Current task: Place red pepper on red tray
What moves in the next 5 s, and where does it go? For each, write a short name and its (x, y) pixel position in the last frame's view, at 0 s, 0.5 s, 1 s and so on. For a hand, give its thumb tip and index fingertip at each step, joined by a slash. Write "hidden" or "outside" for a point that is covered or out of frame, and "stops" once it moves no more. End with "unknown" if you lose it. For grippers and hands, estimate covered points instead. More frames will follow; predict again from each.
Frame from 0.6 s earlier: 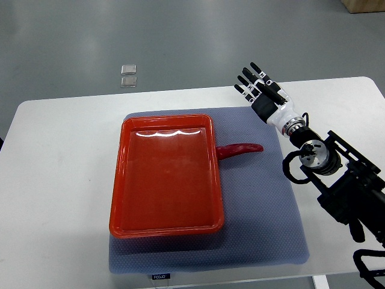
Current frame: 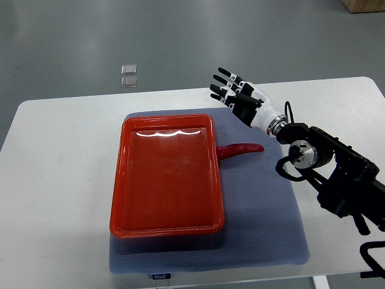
red pepper: (239, 151) (239, 151) (239, 151) (239, 151) (239, 151) (247, 139) (228, 92) (153, 135) (167, 149) (172, 156) (174, 160)
black and white robot hand: (213, 88)/(211, 95) (226, 125)/(218, 112) (239, 162)/(224, 129) (236, 161)/(222, 134) (232, 160)/(220, 140) (241, 145)/(230, 133) (226, 100)/(212, 86) (147, 141)/(136, 132) (160, 155)/(150, 146) (157, 154)/(145, 132) (153, 152)/(138, 118)

